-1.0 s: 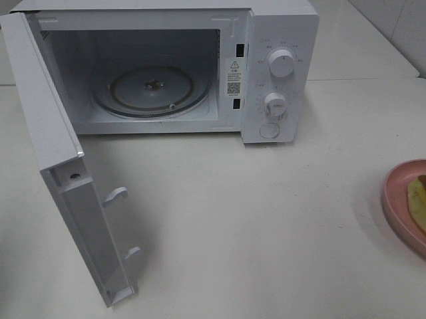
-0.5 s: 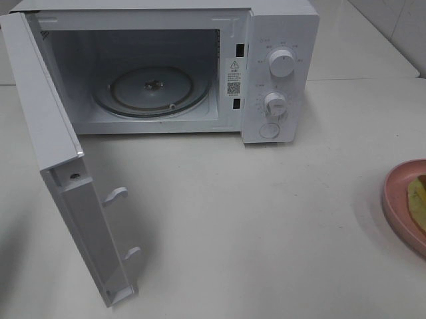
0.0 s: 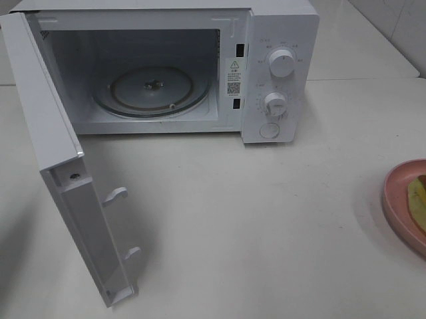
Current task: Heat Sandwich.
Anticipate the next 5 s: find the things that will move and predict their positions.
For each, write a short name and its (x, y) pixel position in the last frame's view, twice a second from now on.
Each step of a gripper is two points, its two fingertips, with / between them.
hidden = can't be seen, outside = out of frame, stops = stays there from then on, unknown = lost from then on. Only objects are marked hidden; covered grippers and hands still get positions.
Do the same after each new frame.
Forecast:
white microwave door: (64, 150) (64, 150) (81, 140) (122, 114) (134, 94) (136, 85) (136, 81) stops
black robot gripper: outside outside (55, 130)/(59, 138) (97, 126)/(102, 134) (134, 86)/(139, 91) (154, 62)/(160, 65) (181, 62)/(188, 64) (190, 61)/(196, 63) (188, 65)/(195, 67) (185, 89)/(193, 92) (208, 134)/(222, 145)

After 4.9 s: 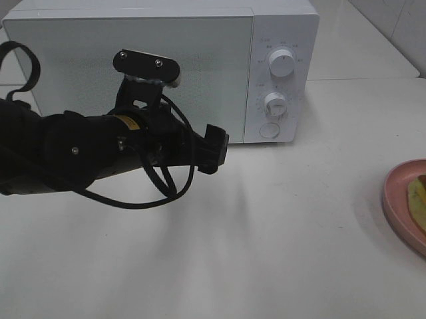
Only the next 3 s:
black robot gripper: (210, 127)/(226, 135) (178, 160)/(186, 177) (93, 173)/(89, 186) outside outside outside outside

